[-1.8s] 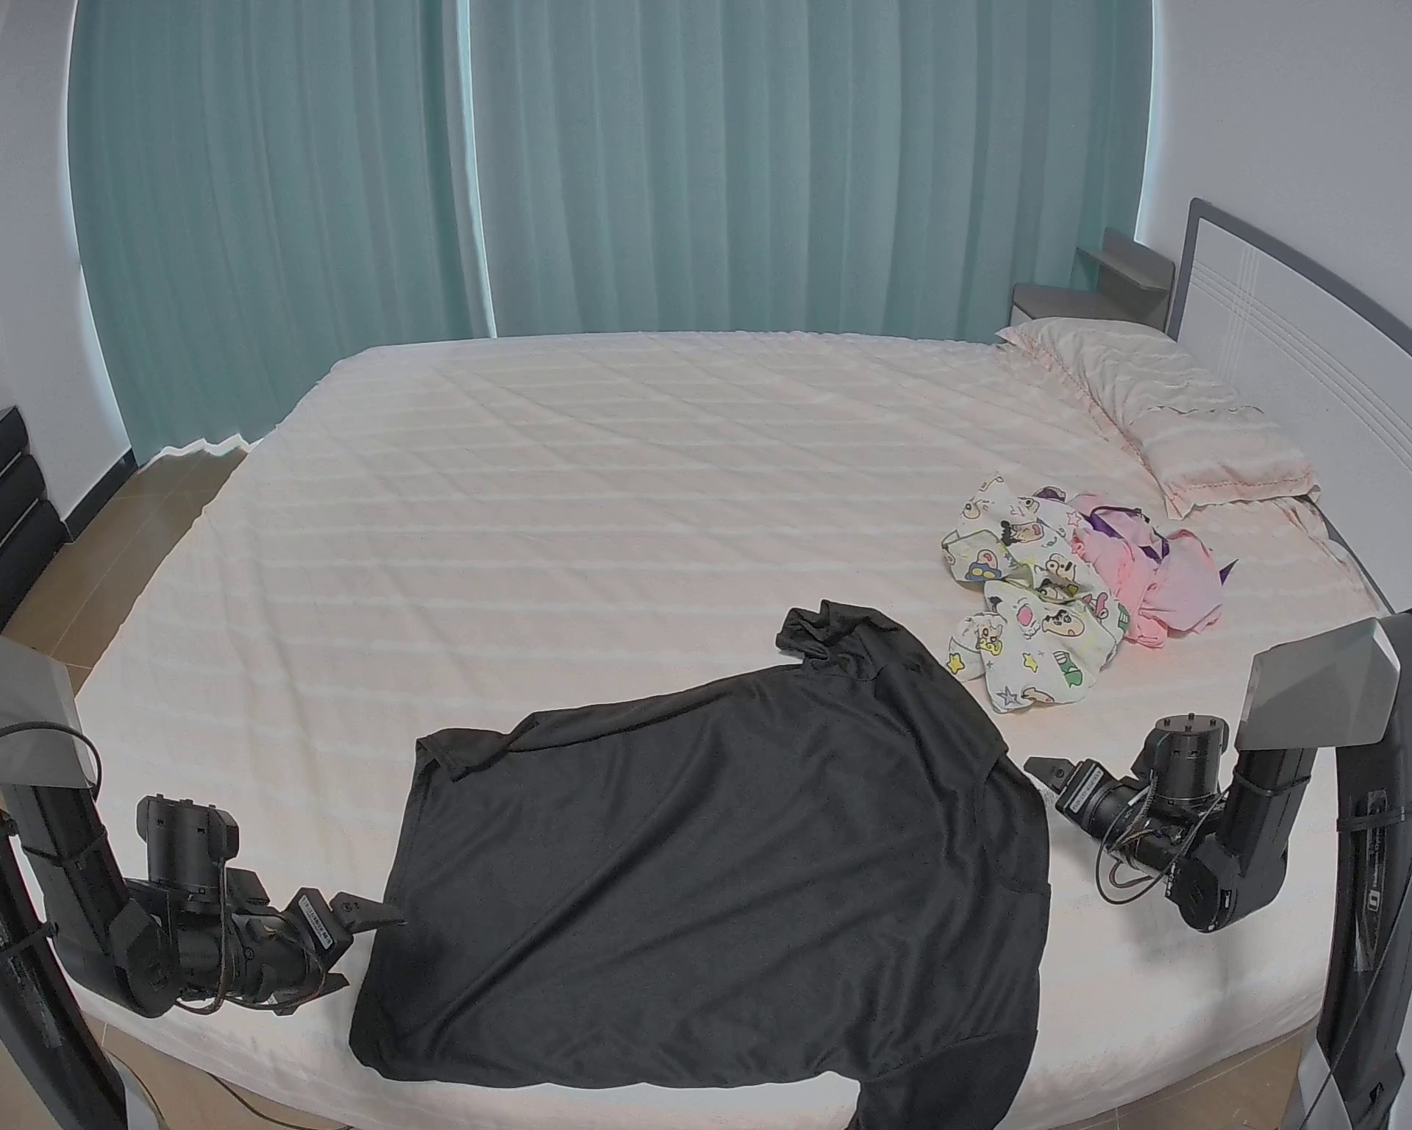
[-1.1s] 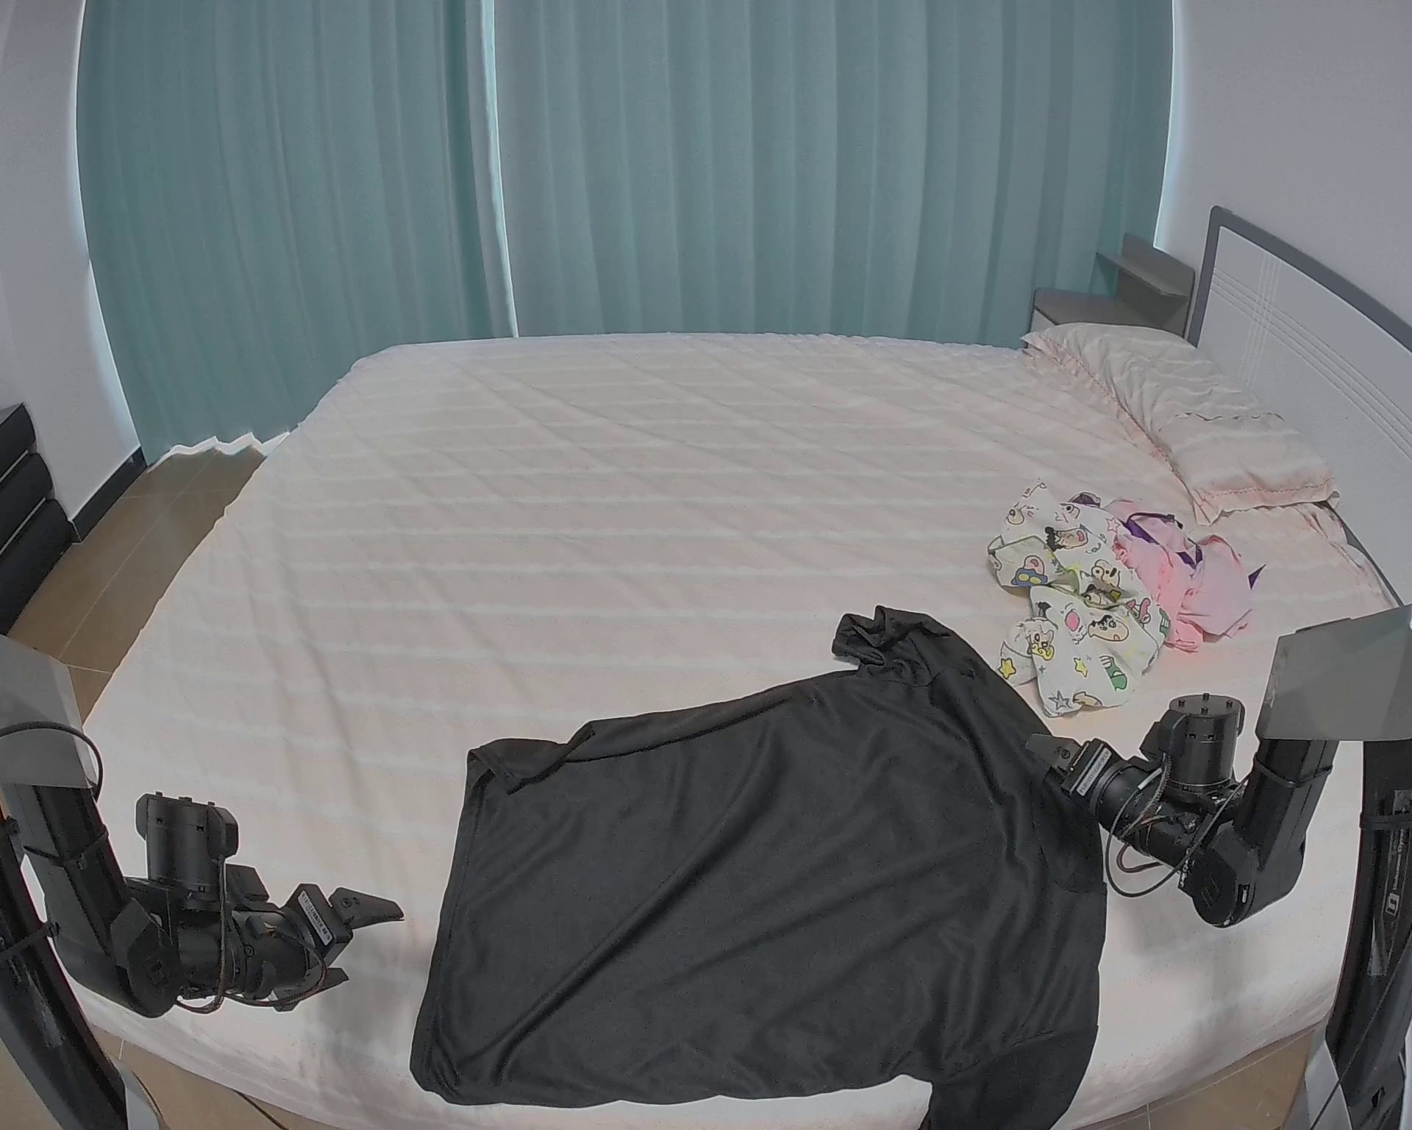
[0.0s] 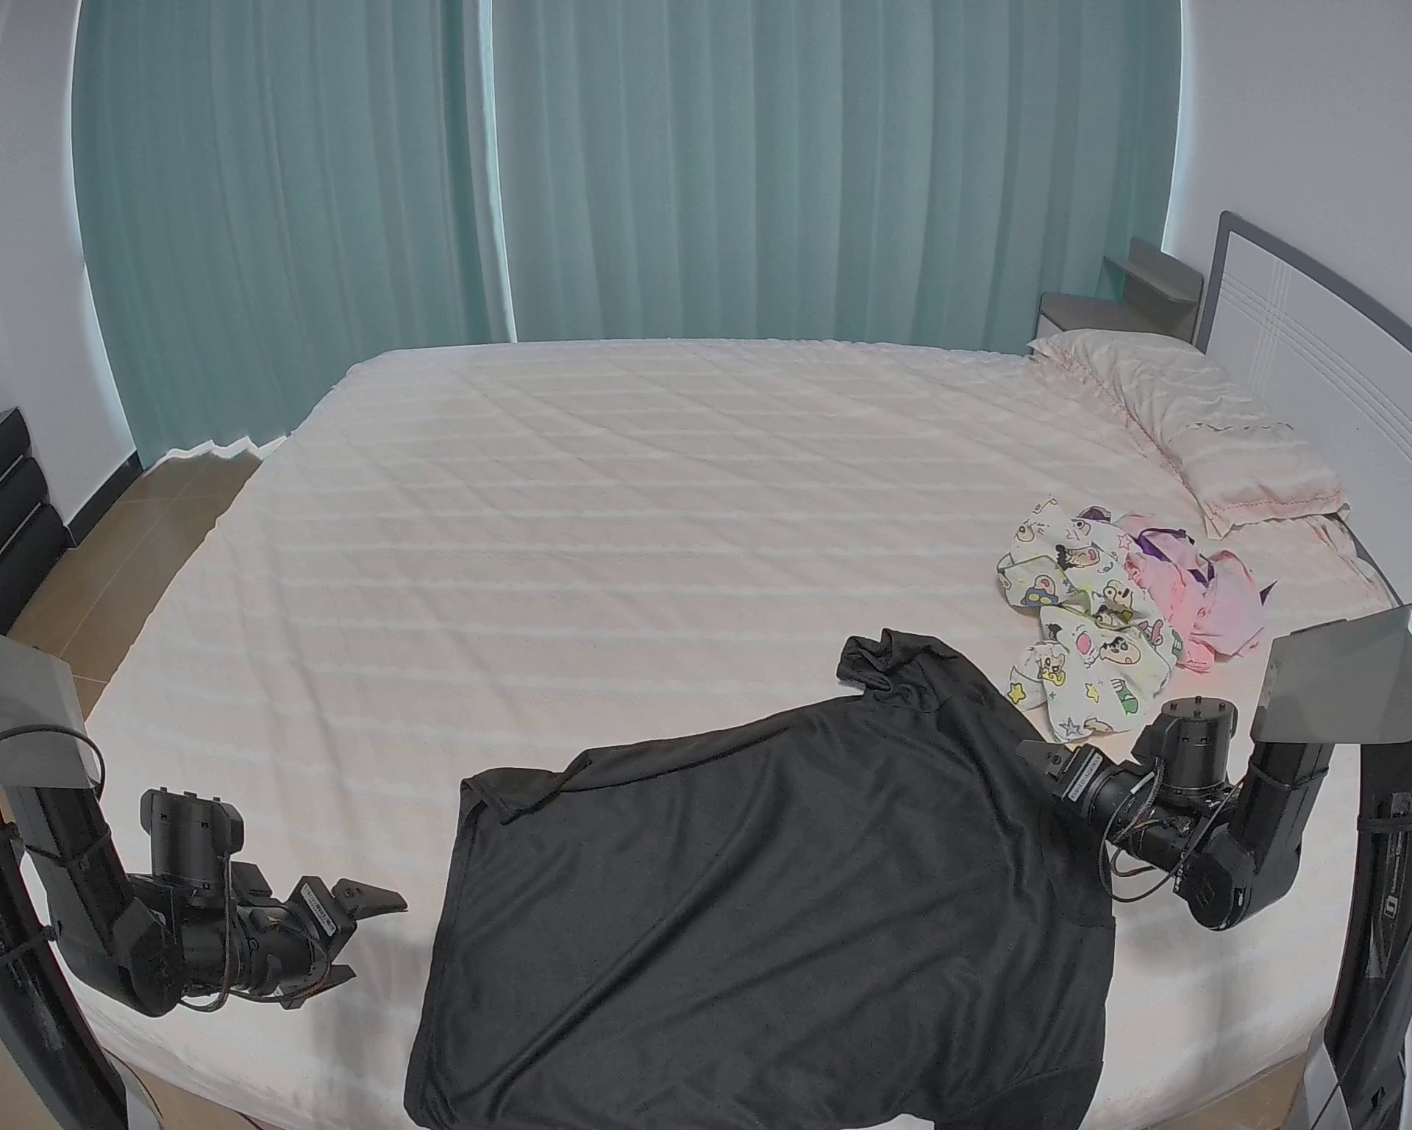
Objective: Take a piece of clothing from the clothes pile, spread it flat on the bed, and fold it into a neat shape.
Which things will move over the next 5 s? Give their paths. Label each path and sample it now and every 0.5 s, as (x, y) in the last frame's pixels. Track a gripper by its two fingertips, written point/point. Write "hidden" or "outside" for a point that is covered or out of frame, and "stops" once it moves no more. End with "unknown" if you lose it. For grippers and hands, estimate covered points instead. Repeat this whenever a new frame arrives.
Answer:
black T-shirt: (799, 929) (768, 929) (768, 929) (768, 929) (765, 927) (760, 923) (759, 923) (759, 923) (758, 922) (755, 918) (750, 911)
robot's left gripper: (353, 970)/(404, 904) (361, 939)/(405, 863) (396, 832)/(451, 756) (474, 819)/(538, 750) (486, 804)/(546, 736) (432, 706)/(470, 629) (454, 751)/(496, 679) (431, 755)/(483, 690) (446, 763)/(493, 714) (432, 723)/(435, 720) (417, 720)/(420, 716)
robot's right gripper: (1028, 745)/(1084, 792) (1025, 747)/(1080, 794) (1014, 765)/(1069, 813) (1006, 780)/(1061, 828) (980, 802)/(1038, 846) (971, 797)/(1028, 842) (973, 794)/(1029, 839) (972, 794)/(1029, 839) (971, 790)/(1027, 834) (998, 739)/(1055, 783) (961, 683)/(1025, 727)

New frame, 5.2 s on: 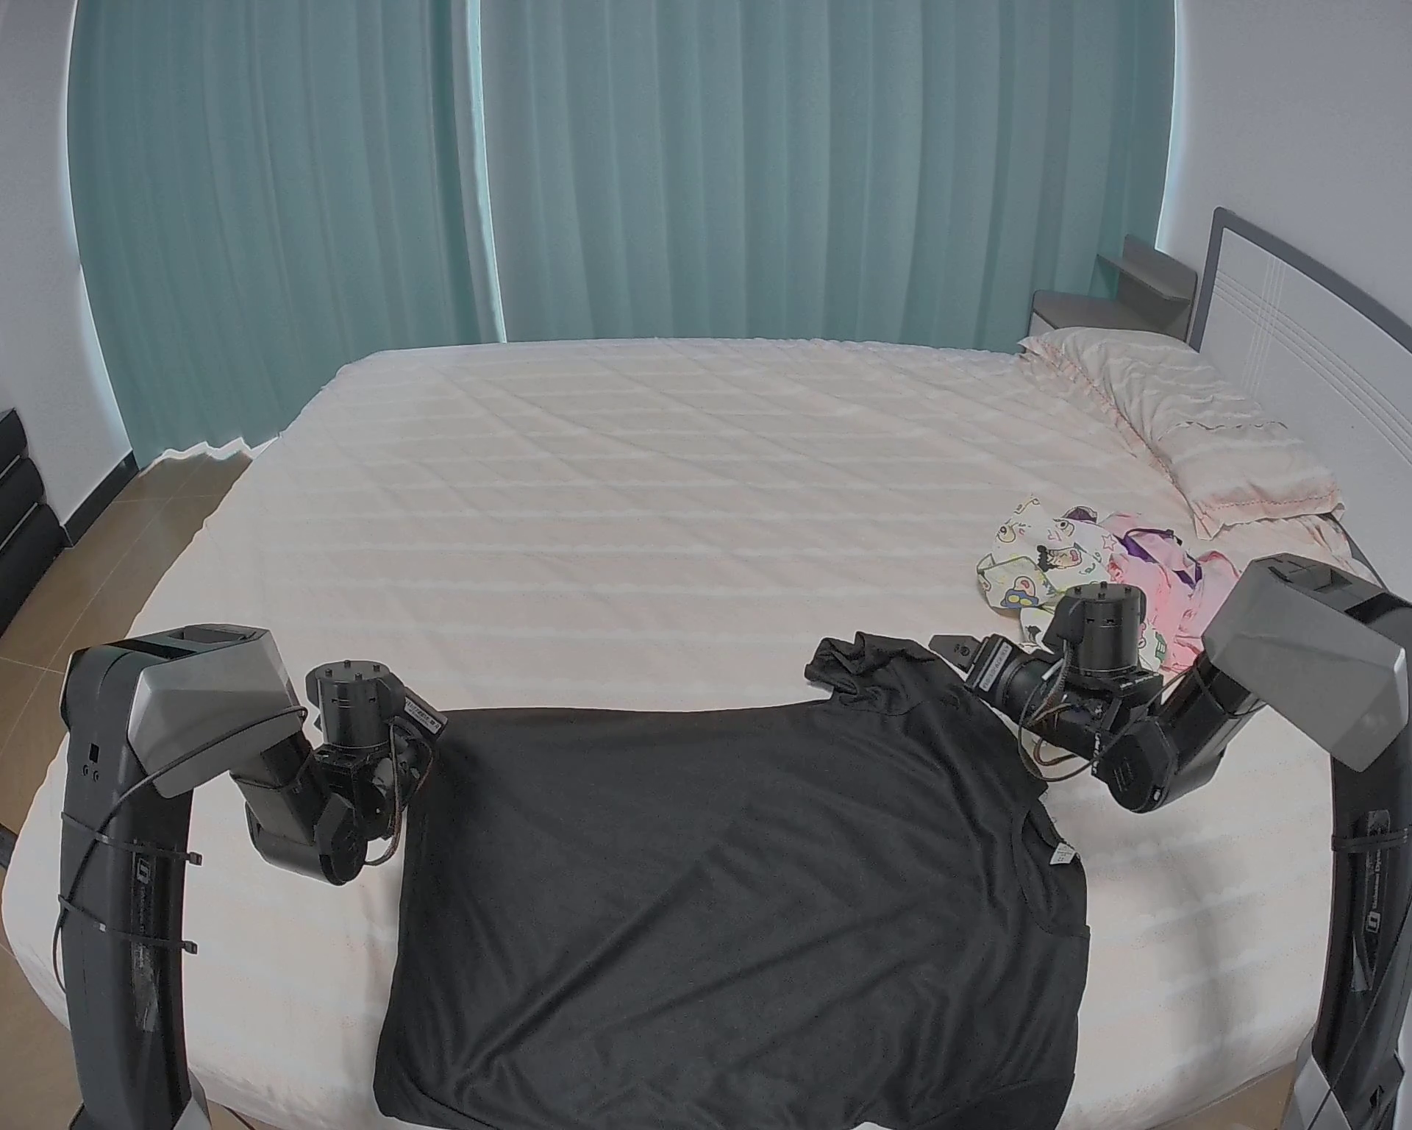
robot's left gripper: (410, 720)/(413, 716) (390, 753)/(431, 693) (414, 775)/(447, 695) (413, 773)/(447, 692) (416, 773)/(450, 692) (417, 773)/(452, 693) (417, 770)/(453, 690) (417, 770)/(453, 691) (417, 771)/(453, 691) (418, 774)/(456, 695) (419, 778)/(460, 702)
robot's right gripper: (936, 641)/(1000, 686) (850, 646)/(919, 686) (835, 625)/(904, 668) (846, 616)/(913, 662) (876, 637)/(882, 641) (910, 586)/(914, 589) (919, 550)/(943, 568) (913, 550)/(975, 596) (920, 611)/(982, 654) (930, 649)/(972, 677) (970, 642)/(973, 645)

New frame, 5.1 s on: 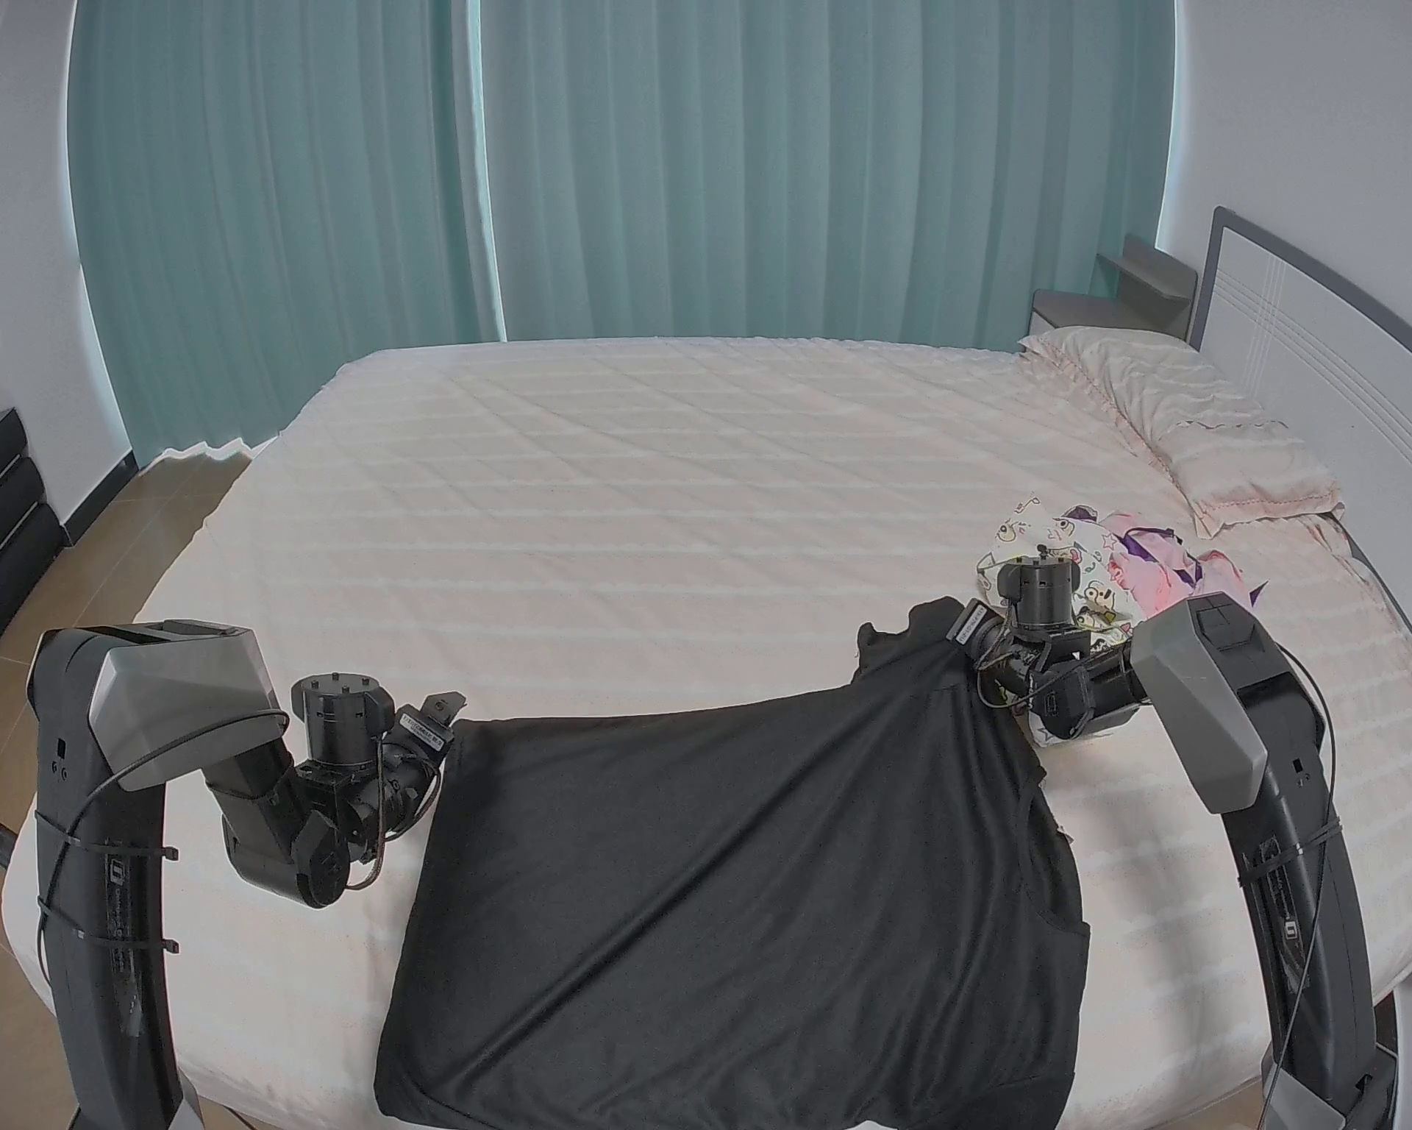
black T-shirt: (759, 905) (759, 905) (758, 900) (757, 891) (768, 831) (772, 781) stops
robot's left gripper: (419, 778)/(460, 702) (420, 779)/(460, 703) (412, 773)/(453, 697) (404, 814)/(464, 747) (416, 943)/(484, 879) (405, 991)/(479, 933) (399, 977)/(472, 922) (411, 952)/(415, 948) (404, 962)/(408, 959) stops
robot's right gripper: (975, 629)/(979, 631) (951, 610)/(997, 642) (951, 637)/(1018, 680) (993, 724)/(1062, 772) (1016, 758)/(1072, 823) (1012, 784)/(1067, 847) (1013, 796)/(1068, 857) (1000, 862)/(1066, 902) (988, 880)/(1051, 907) (1000, 891)/(1023, 901) (1050, 906)/(1055, 907)

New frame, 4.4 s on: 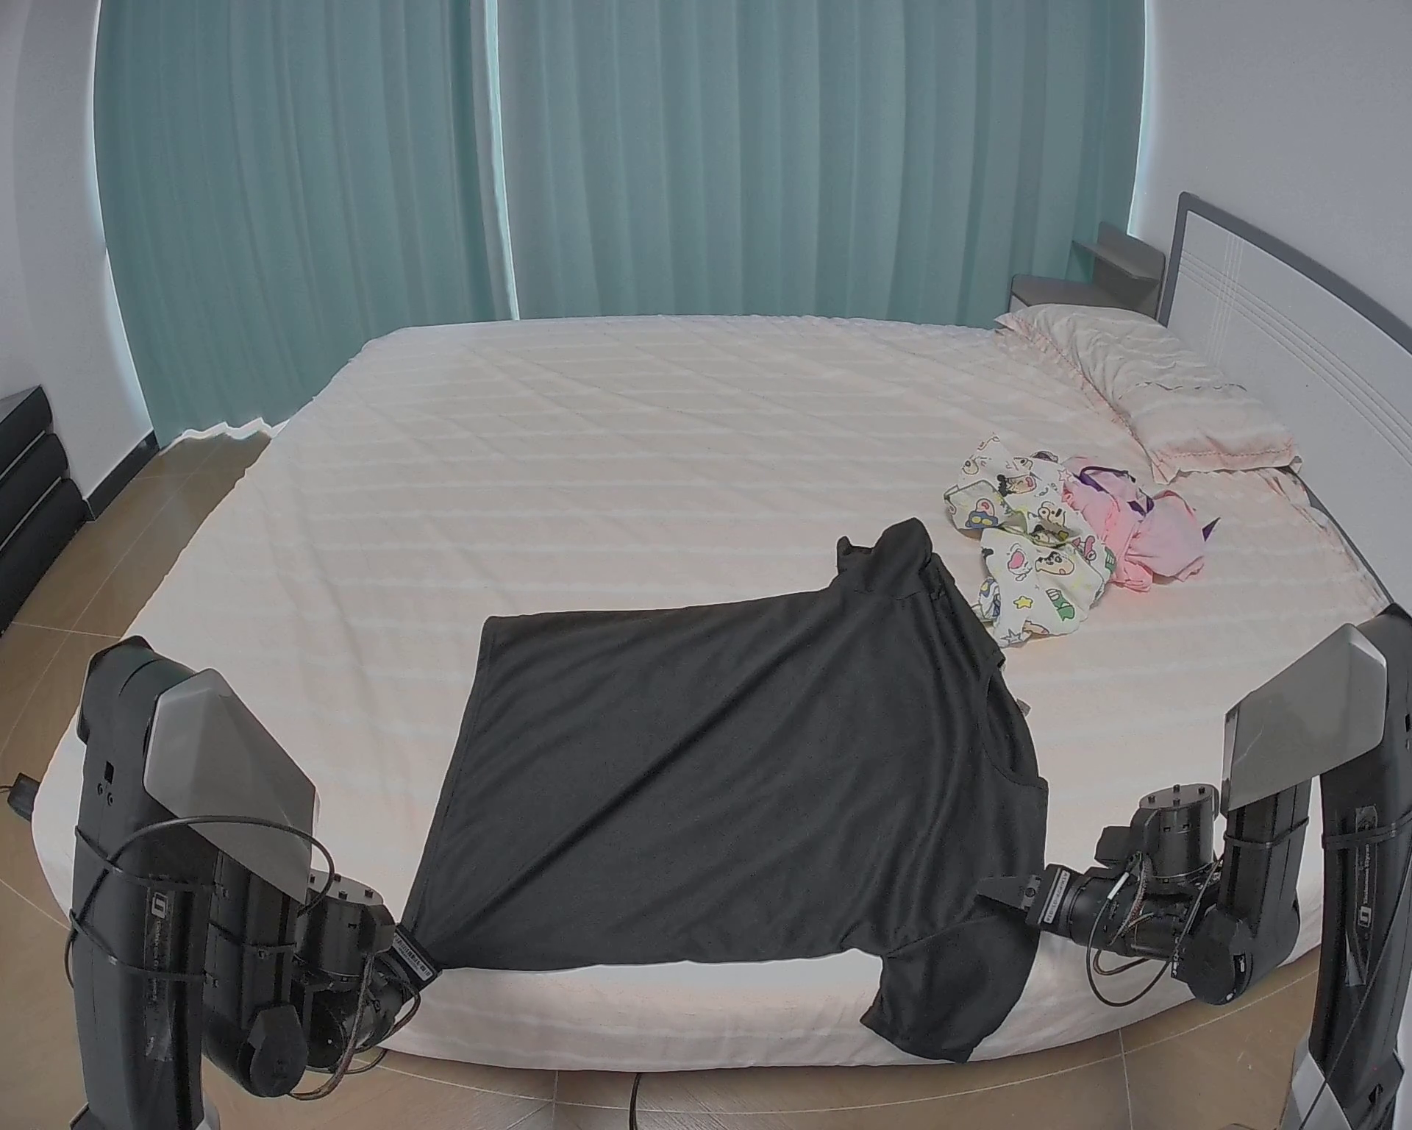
robot's left gripper: (406, 962)/(410, 959) (405, 962)/(409, 959) (406, 965)/(410, 962) (407, 967)/(411, 964) (376, 991)/(446, 939) (377, 989)/(446, 936) (386, 977)/(452, 922) (398, 960)/(466, 911) (420, 951)/(424, 948) (433, 922)/(437, 919) (423, 925)/(427, 922)
robot's right gripper: (983, 883)/(1031, 903) (1045, 904)/(1050, 905) (1063, 912)/(1067, 913) (1064, 909)/(1068, 910) (1023, 902)/(1088, 919) (1013, 956)/(1077, 955) (1008, 962)/(1071, 962) (1005, 963)/(1069, 963) (1006, 964)/(1070, 964) (1013, 932)/(1077, 933) (1006, 927)/(1069, 928)

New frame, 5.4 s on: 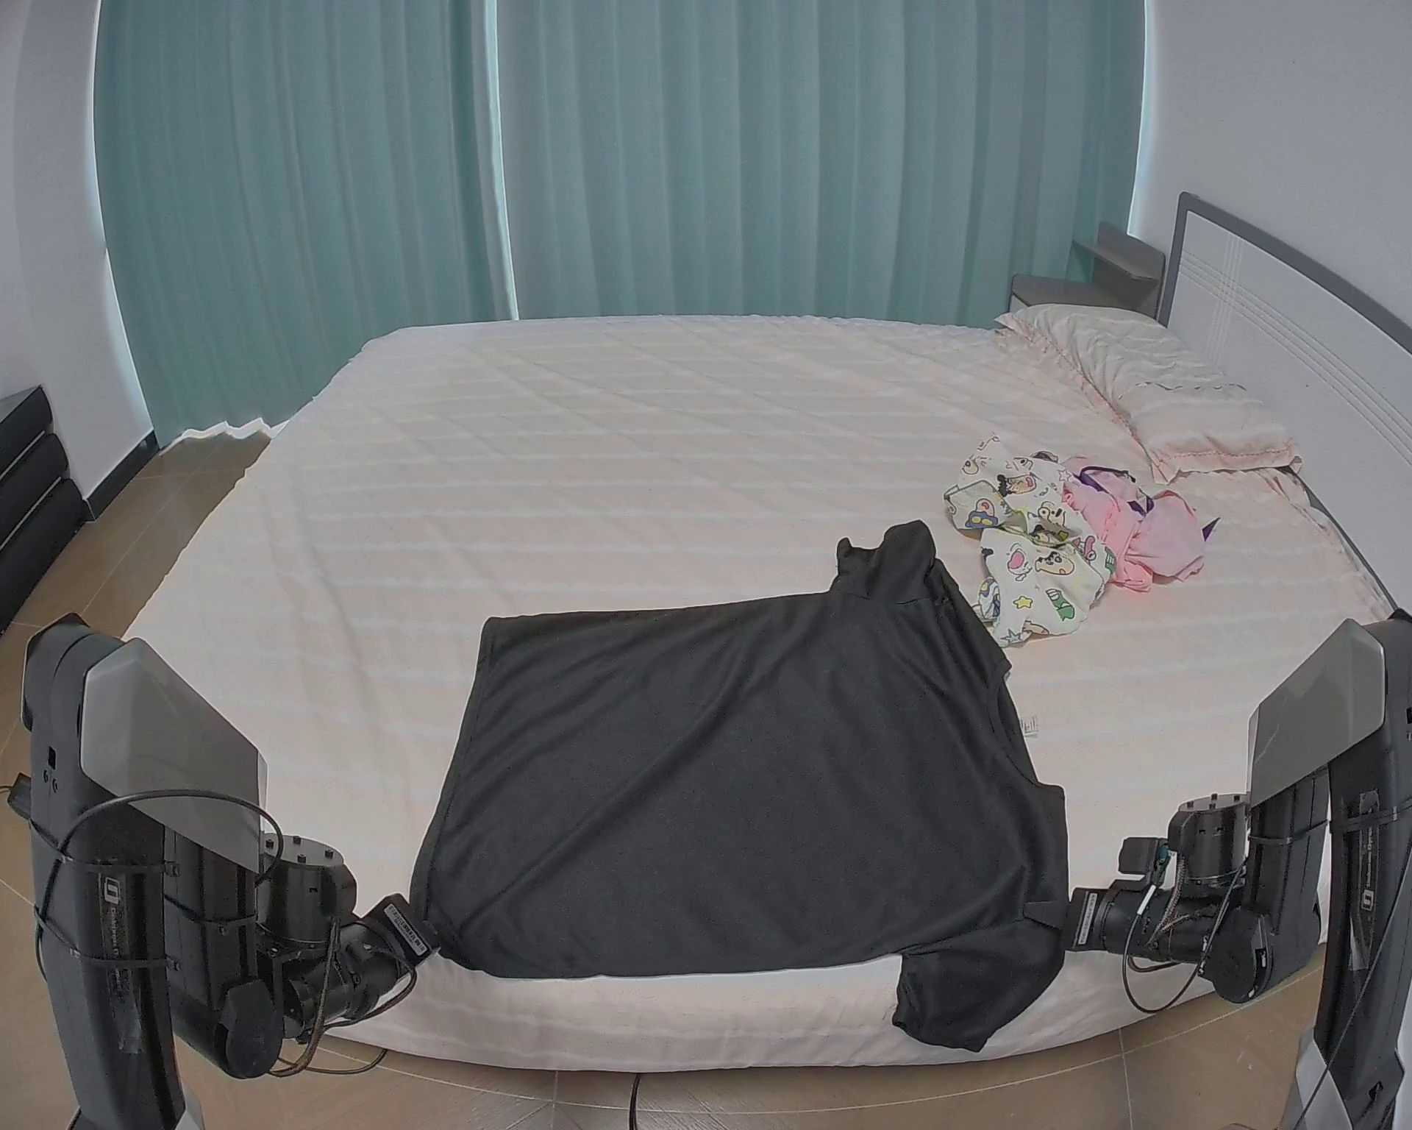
robot's left gripper: (425, 933)/(429, 930) (428, 947)/(432, 944) (433, 953)/(437, 951) (435, 956)/(438, 953) (434, 958)/(438, 956) (434, 960)/(438, 957) (430, 955)/(434, 953) (428, 951)/(432, 948) (407, 938)/(411, 935) (390, 941)/(395, 938) (388, 977)/(393, 975)
robot's right gripper: (1030, 906)/(1043, 907) (1024, 822)/(1029, 823) (993, 804)/(1053, 808) (1033, 891)/(1094, 896) (1002, 965)/(1071, 958) (968, 975)/(1042, 978) (980, 964)/(1027, 970) (1023, 969)/(1027, 969) (1048, 1005)/(1053, 1005) (1059, 1037)/(1064, 1035) (1075, 1045)/(1080, 1043)

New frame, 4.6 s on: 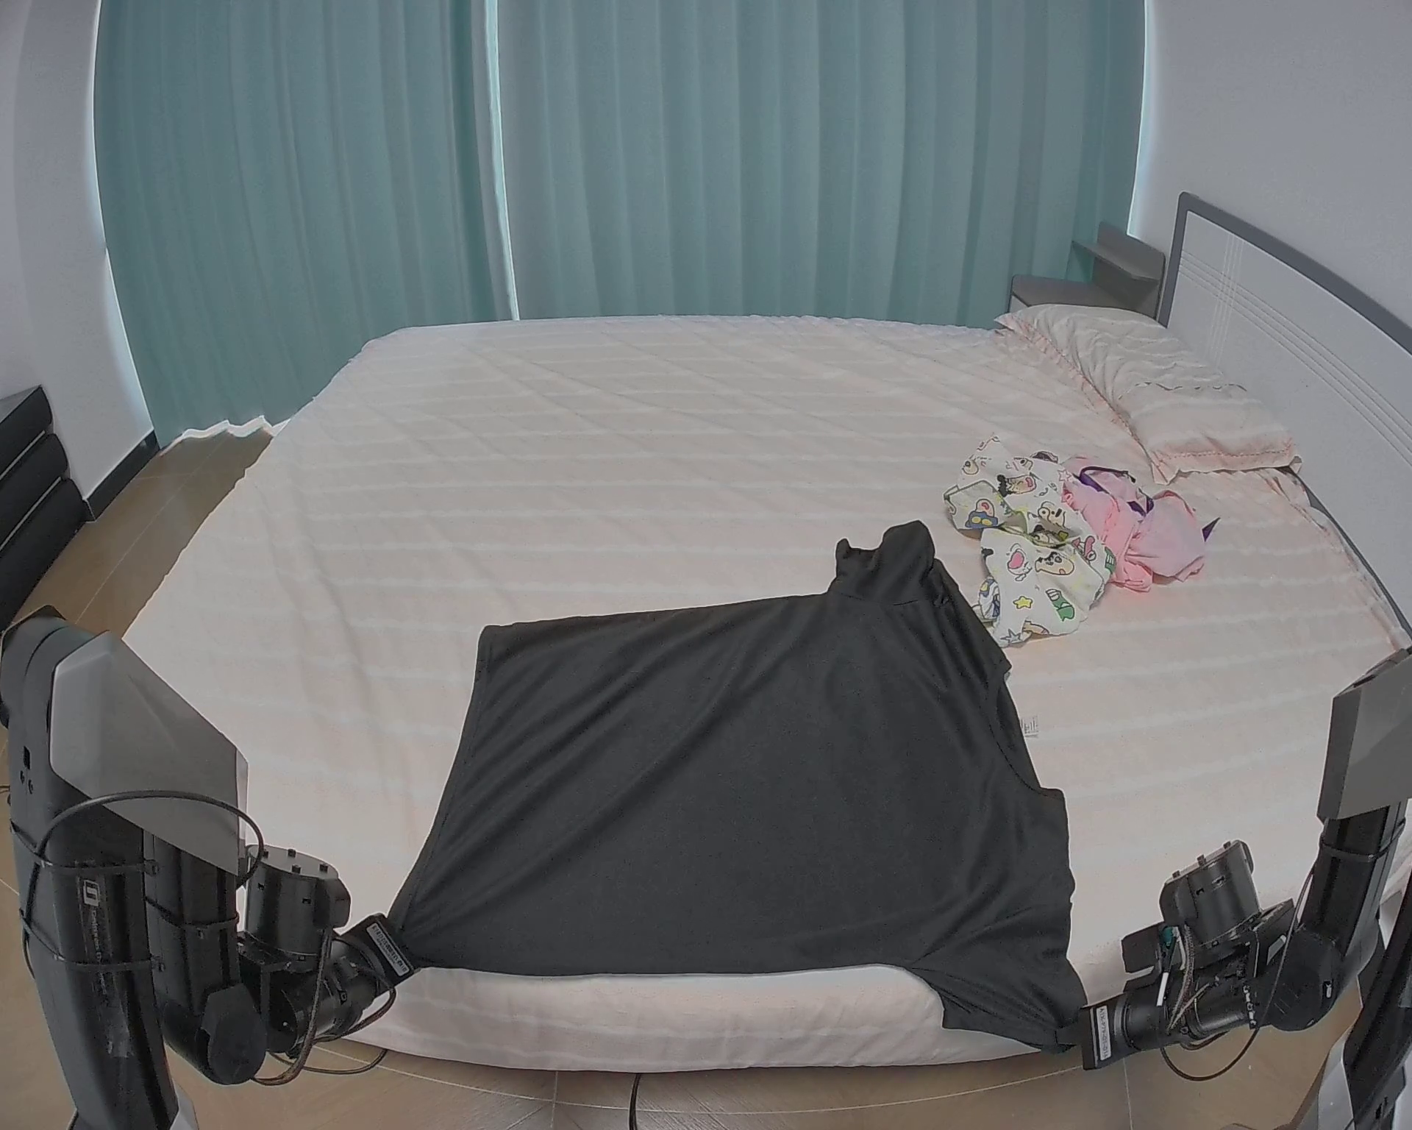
black T-shirt: (777, 790) (771, 805) (766, 819) (763, 817) (763, 790) (765, 775) (767, 769) (767, 776) (765, 795) stops
robot's left gripper: (390, 952)/(395, 949) (388, 987)/(393, 985) (399, 1032)/(404, 1031) (409, 1006)/(415, 1005) (409, 913)/(414, 910) (400, 881)/(404, 878) (397, 876)/(401, 872) (399, 864)/(402, 861) (413, 862)/(417, 858) (425, 853)/(429, 849) (410, 838)/(414, 834)
robot's right gripper: (1063, 1035)/(1067, 1033) (1076, 1041)/(1081, 1039) (1099, 1058)/(1105, 1055) (1100, 995)/(1105, 993) (1100, 851)/(1104, 850) (1096, 768)/(1101, 769) (1097, 733)/(1103, 734) (1083, 725)/(1088, 726) (1068, 719)/(1073, 720) (1034, 722)/(1038, 723) (1037, 710)/(1042, 711)

